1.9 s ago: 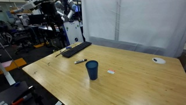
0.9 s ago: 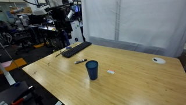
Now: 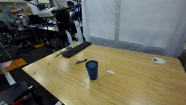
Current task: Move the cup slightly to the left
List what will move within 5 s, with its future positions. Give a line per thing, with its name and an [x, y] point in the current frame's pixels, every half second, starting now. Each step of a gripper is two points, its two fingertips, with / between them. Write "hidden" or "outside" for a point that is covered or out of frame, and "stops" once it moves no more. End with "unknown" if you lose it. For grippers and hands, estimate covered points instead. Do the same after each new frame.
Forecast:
blue plastic cup: [92, 70] [92, 70] [92, 70] [92, 70] [92, 70] [92, 70] [92, 70] [92, 70] [92, 70] [93, 70] [95, 66]
gripper: [74, 40]/[66, 38] [78, 43]/[70, 41] [84, 48]/[75, 46] [90, 54]/[80, 52] [91, 60]/[81, 57] [91, 64]/[82, 61] [91, 67]/[81, 64] [91, 67]/[81, 64] [90, 68]/[84, 65] [89, 67]/[87, 66] [91, 63]/[90, 63]

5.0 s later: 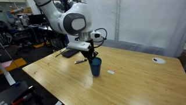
blue plastic cup: [95, 66] [103, 57] [100, 57] [95, 58] [91, 59] [87, 59] [83, 60] [81, 62] stops
gripper: [91, 63]/[90, 63] [99, 54]/[98, 54] [101, 52]/[100, 52] [94, 56]/[94, 56] [87, 55]/[86, 54] [83, 56]/[82, 56] [79, 57]/[79, 57] [78, 59]/[77, 59] [78, 60]/[77, 60] [80, 60]/[74, 59] [81, 54]/[73, 53]

